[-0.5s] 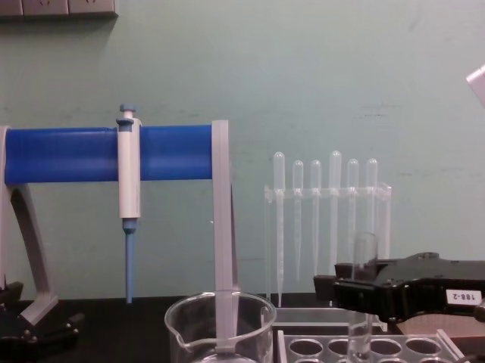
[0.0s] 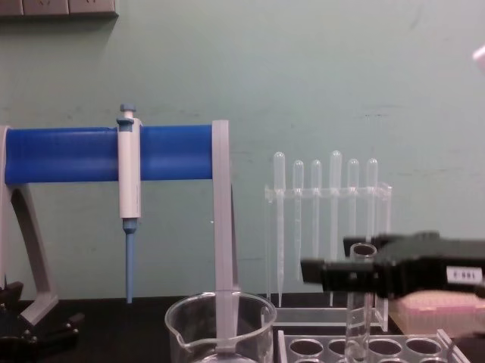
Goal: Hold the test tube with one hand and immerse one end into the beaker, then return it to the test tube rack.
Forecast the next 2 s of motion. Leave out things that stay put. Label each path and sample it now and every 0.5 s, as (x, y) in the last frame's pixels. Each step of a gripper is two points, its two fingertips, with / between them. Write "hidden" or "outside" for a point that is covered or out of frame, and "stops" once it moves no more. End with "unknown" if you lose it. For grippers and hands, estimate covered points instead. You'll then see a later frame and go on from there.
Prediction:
robot's right gripper: (310, 275)/(348, 250) (341, 161)/(396, 145) (442, 213)/outside (478, 257)/outside (474, 259)/outside

